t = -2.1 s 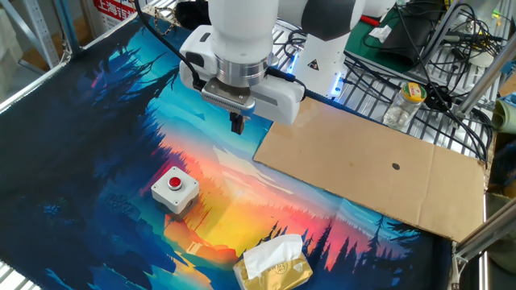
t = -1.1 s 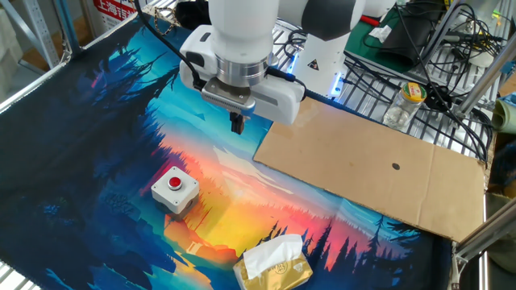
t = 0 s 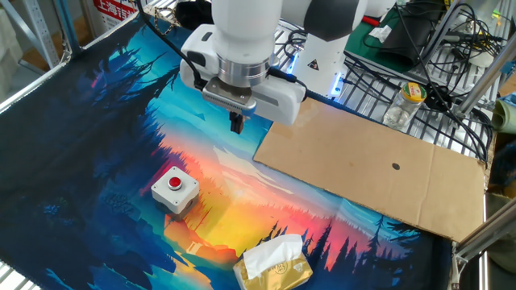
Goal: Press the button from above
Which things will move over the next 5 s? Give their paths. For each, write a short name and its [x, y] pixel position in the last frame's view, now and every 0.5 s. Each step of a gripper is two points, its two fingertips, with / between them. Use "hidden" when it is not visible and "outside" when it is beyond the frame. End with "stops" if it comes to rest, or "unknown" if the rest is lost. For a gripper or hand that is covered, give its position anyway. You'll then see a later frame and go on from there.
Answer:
gripper: [236, 130]/[236, 130] [229, 129]/[229, 129] [210, 131]/[210, 131] [192, 152]/[192, 152] [191, 169]/[191, 169] [197, 182]/[197, 182] [199, 184]/[199, 184] [199, 185]/[199, 185] [200, 184]/[200, 184] [197, 183]/[197, 183] [163, 169]/[163, 169]

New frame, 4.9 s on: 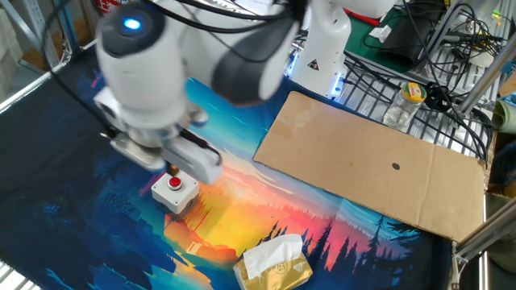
gripper: [173, 172]/[173, 172] [143, 161]/[143, 161] [135, 160]/[135, 160] [136, 159]/[136, 159] [144, 159]/[144, 159] [162, 168]/[162, 168] [172, 173]/[172, 173] [175, 175]/[175, 175] [177, 178]/[177, 178] stops

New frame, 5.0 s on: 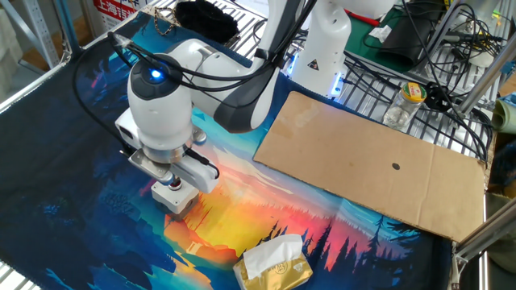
grey box with red button: [176, 193] [176, 193] [176, 193] [176, 191] [181, 182] stops
gripper: [175, 181]/[175, 181] [175, 182]/[175, 182] [174, 183]/[174, 183] [175, 182]/[175, 182] [182, 168]/[182, 168] [179, 166]/[179, 166] [178, 165]/[178, 165] [179, 169]/[179, 169] [179, 172]/[179, 172] [179, 172]/[179, 172] [181, 169]/[181, 169]

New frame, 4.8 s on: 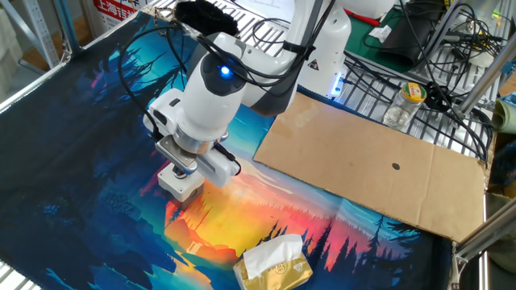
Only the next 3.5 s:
gripper: [178, 172]/[178, 172] [184, 166]/[184, 166] [182, 168]/[182, 168] [182, 169]/[182, 169] [181, 168]/[181, 168] [177, 161]/[177, 161] [158, 165]/[158, 165] [153, 167]/[153, 167]

